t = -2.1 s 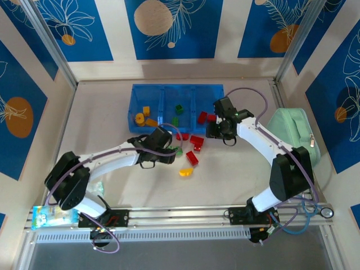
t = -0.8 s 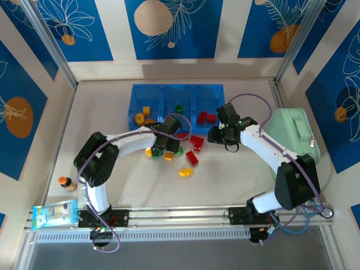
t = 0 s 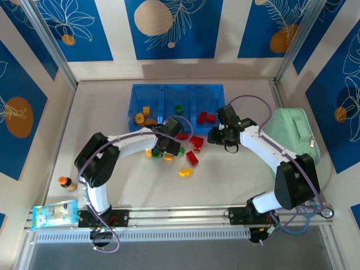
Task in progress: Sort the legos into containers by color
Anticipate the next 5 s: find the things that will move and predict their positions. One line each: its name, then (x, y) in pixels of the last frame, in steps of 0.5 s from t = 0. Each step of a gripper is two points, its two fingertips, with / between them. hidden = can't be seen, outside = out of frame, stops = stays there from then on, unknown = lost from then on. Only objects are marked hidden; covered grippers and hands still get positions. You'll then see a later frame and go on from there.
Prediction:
long green brick: hidden hidden hidden hidden hidden (168, 148) (168, 145) hidden (172, 111) (176, 115) (178, 115)
small yellow brick: (148, 152) (148, 152) (146, 153) (144, 154) (140, 157) stops
robot's left gripper: (160, 146)/(173, 150) (163, 145)/(176, 149) (160, 141)/(174, 145) (161, 146)/(175, 150) (162, 146)/(174, 150) (163, 146)/(173, 149) (166, 133)/(176, 137) (169, 109)/(178, 112) (169, 107)/(179, 109) (170, 107)/(183, 110) (169, 101)/(184, 105)

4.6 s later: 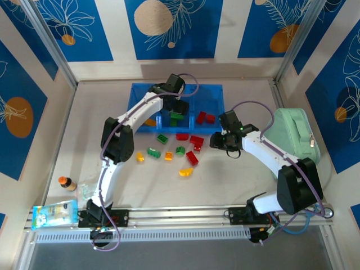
long red brick: (192, 158) (192, 158) (192, 158) (192, 158) (197, 142) (204, 122) (205, 113) (201, 111) (198, 110) stops
robot's left gripper: (170, 108)/(184, 111) (168, 100)/(183, 103) (151, 130)/(165, 133) (138, 152)/(153, 153) (138, 155)/(152, 155) (137, 159)/(151, 159) (136, 161)/(150, 161) (138, 156)/(153, 157) (145, 147)/(160, 151) (147, 150)/(161, 154) (149, 151)/(160, 154)
robot's right gripper: (214, 144)/(224, 145) (207, 146)/(219, 147) (189, 152)/(201, 149) (192, 161)/(198, 158) (194, 137)/(200, 136) (208, 111)/(213, 111) (203, 110)/(213, 110) (204, 107)/(217, 107) (213, 122)/(226, 123) (215, 129)/(228, 130) (216, 131)/(229, 133)

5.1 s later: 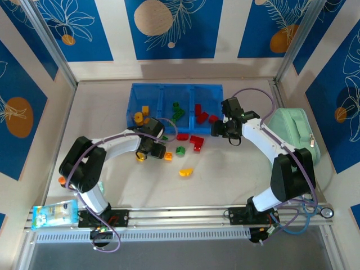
studded green brick: (154, 153) hidden hidden (176, 120) (177, 123) (177, 123) (177, 123) (177, 123) hidden (177, 123) (177, 123)
robot's left gripper: (149, 150)/(160, 154) (159, 120)/(170, 122) (167, 111)/(178, 113) (167, 109)/(180, 112) (159, 111)/(173, 113) (139, 139)/(153, 140) (130, 145)/(144, 144) (128, 147)/(142, 146) (124, 163)/(137, 161) (124, 167)/(137, 164) (123, 168)/(136, 165)
robot's right gripper: (216, 132)/(229, 134) (218, 138)/(230, 140) (218, 143)/(231, 145) (215, 145)/(227, 146) (191, 155)/(205, 149) (182, 176)/(194, 162) (185, 179)/(193, 166) (185, 172)/(187, 169) (156, 128)/(159, 125) (145, 113)/(149, 111) (142, 112)/(148, 108)

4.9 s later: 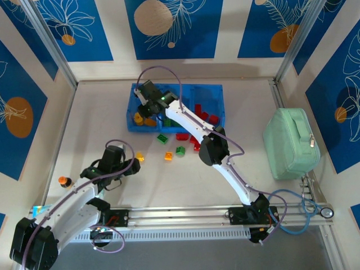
small yellow brick: (140, 157) (140, 157) hidden hidden hidden hidden hidden (152, 110) stops
robot's left gripper: (124, 167)/(137, 164) (125, 164)/(138, 161) (131, 157)/(144, 155) (140, 156)/(146, 156) (144, 126)/(149, 125) (144, 112)/(150, 111) (141, 111)/(152, 110) (131, 117)/(143, 116) (125, 138)/(137, 137) (124, 144)/(135, 142) (124, 148)/(134, 146)
robot's right gripper: (143, 112)/(148, 109) (142, 110)/(150, 105) (158, 105)/(168, 99) (188, 130)/(197, 127) (195, 145)/(204, 143) (193, 151)/(202, 148) (190, 154)/(201, 151) (171, 156)/(183, 150) (163, 159)/(173, 152) (165, 161)/(172, 156) (165, 157)/(169, 155)

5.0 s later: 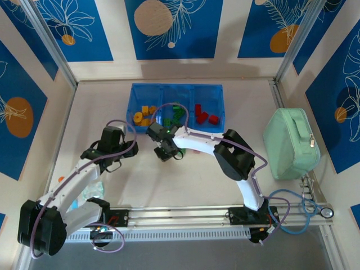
rectangular green brick: hidden (162, 139) (162, 139) (162, 139) (162, 139) (162, 139) (162, 139) hidden hidden hidden (169, 118)
robot's left gripper: (124, 148)/(134, 146) (124, 160)/(134, 157) (128, 166)/(138, 164) (129, 167)/(140, 165) (137, 157)/(150, 156) (151, 139)/(164, 140) (155, 134)/(168, 137) (161, 137)/(171, 140) (163, 139)/(170, 141) (166, 122)/(174, 125) (170, 112)/(180, 115)
robot's right gripper: (165, 157)/(169, 154) (147, 120)/(151, 118) (147, 114)/(152, 111) (146, 111)/(152, 107) (160, 114)/(174, 108) (191, 130)/(206, 126) (201, 134)/(216, 132) (200, 134)/(215, 132) (200, 135)/(215, 133) (201, 134)/(216, 133) (202, 142)/(217, 141)

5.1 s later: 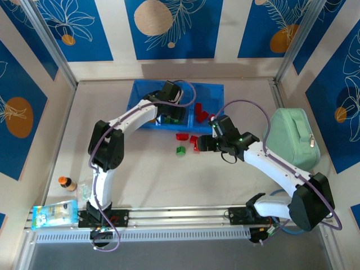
small square green brick: (181, 151) (181, 151) (181, 151) (181, 151) hidden hidden hidden hidden hidden (177, 116) (177, 116)
robot's left gripper: (170, 111)/(181, 115) (164, 108)/(177, 112) (150, 125)/(163, 128) (139, 142)/(153, 144) (134, 154)/(147, 154) (134, 155)/(147, 155) (134, 152)/(147, 152) (130, 156)/(143, 156) (130, 157)/(143, 157) (134, 159)/(147, 158) (146, 150)/(159, 150)
robot's right gripper: (201, 143)/(216, 142) (192, 148)/(207, 145) (179, 150)/(193, 145) (175, 153)/(189, 148) (172, 153)/(186, 149) (176, 153)/(182, 151) (168, 121)/(173, 119) (170, 110)/(176, 108) (172, 110)/(183, 107) (190, 124)/(203, 121) (193, 140)/(206, 139)

